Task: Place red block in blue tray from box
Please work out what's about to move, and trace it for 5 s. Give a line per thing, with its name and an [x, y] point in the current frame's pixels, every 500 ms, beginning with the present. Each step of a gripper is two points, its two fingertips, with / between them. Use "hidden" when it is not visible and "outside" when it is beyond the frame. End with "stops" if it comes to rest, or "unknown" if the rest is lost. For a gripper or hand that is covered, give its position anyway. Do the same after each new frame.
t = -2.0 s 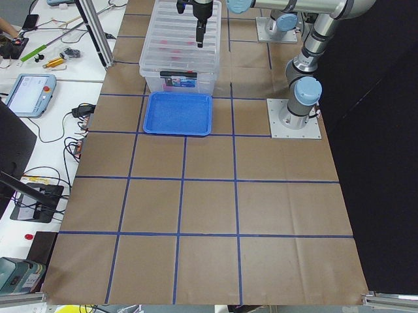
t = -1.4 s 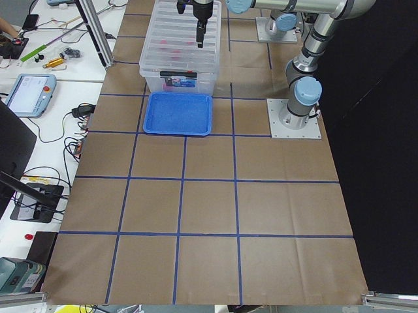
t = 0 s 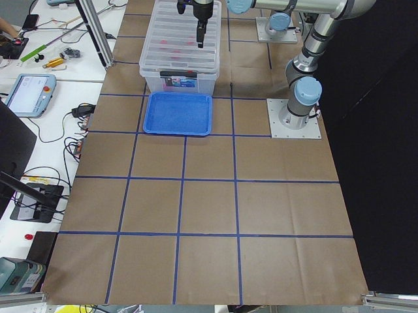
red block: [189, 74] [189, 74] [189, 74] [189, 74] [189, 74] [189, 74] [189, 74] [189, 74] [189, 73] [186, 70] [181, 63]
clear ribbed plastic lid: [183, 29] [184, 22] [185, 15] [186, 8] stops
robot's left gripper: [200, 48]/[203, 35] [200, 48]/[203, 35] [199, 49]/[204, 37] [191, 49]/[207, 42] [186, 50]/[204, 48] [181, 61]/[198, 60] [182, 73]/[197, 72] [182, 77]/[197, 76] [183, 78]/[196, 78] [184, 75]/[190, 75] [178, 62]/[185, 62]
robot's right gripper: [195, 4]/outside [196, 1]/outside outside outside outside outside outside outside stops

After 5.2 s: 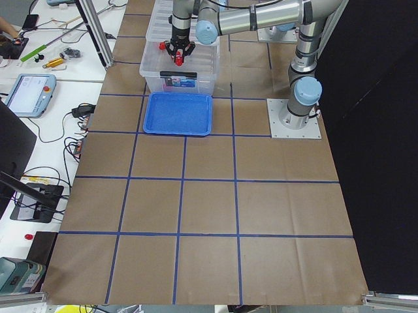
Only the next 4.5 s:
red block: [179, 59] [179, 80] [180, 101] [179, 110] [179, 111] stops
clear ribbed plastic lid: [186, 8] [186, 8] [186, 8] [185, 12] [184, 18] [183, 24] [183, 27] [182, 29] stops
robot's left gripper: [175, 63]/[182, 63] [172, 86]/[179, 86] [176, 106]/[182, 106] [176, 112]/[182, 112] [172, 111]/[184, 111] [170, 93]/[188, 90] [177, 69]/[192, 61] [189, 52]/[197, 41] [195, 43]/[196, 32] [195, 42]/[196, 29]
robot's right gripper: outside outside outside outside outside outside [197, 1]/outside outside outside outside

